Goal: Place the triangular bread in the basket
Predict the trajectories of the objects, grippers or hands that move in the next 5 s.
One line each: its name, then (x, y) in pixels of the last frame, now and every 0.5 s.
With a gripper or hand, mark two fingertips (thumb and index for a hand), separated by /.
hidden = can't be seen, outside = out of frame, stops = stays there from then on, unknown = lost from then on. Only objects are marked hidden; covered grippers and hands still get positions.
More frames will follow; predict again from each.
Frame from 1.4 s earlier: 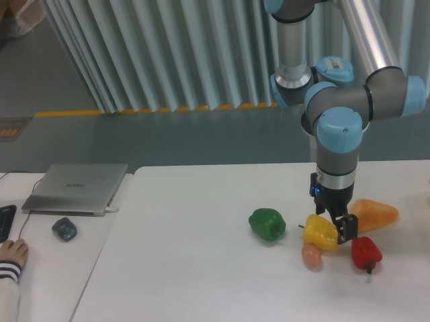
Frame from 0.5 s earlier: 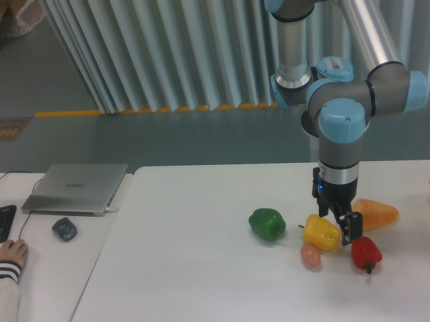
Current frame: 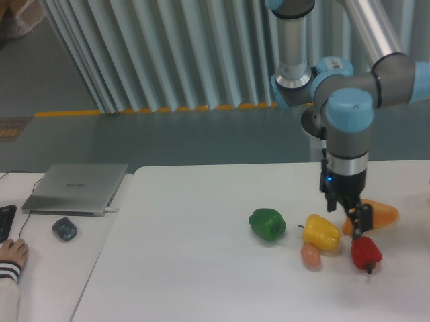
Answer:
red bell pepper: (366, 254) (366, 254) (366, 254) (366, 254) (366, 254) (366, 254) (363, 260) (351, 285) stops
human hand on the right: outside outside outside outside outside outside (385, 259)/(350, 257) (364, 277)/(337, 280) outside outside outside
gripper: (355, 238)/(332, 213) outside/(399, 179) outside/(429, 163) outside outside outside/(419, 196) (416, 224)/(382, 203) (406, 217)/(373, 197) (405, 218)/(372, 199) (404, 219)/(372, 199) (407, 234)/(375, 213)

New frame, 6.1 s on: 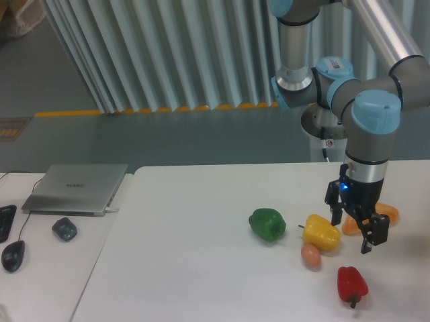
gripper: (365, 252)/(337, 226) (369, 254)/(342, 230) (381, 245)/(354, 221) (386, 243)/(359, 219) (385, 234)/(363, 208) (375, 229)/(359, 201) (374, 227)/(360, 199) (370, 233)/(357, 204) (369, 231)/(360, 211) (368, 218)/(367, 216) (375, 210)/(375, 209)

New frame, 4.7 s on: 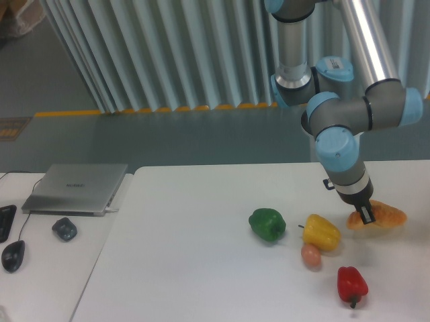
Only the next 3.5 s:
human hand on the left: outside outside outside outside outside (2, 238)/(15, 231) (2, 244)/(14, 235) (3, 249)/(12, 239)
gripper: (369, 216)/(369, 215) (382, 211)/(381, 210) (427, 200)/(427, 199) outside outside outside outside outside/(418, 200)

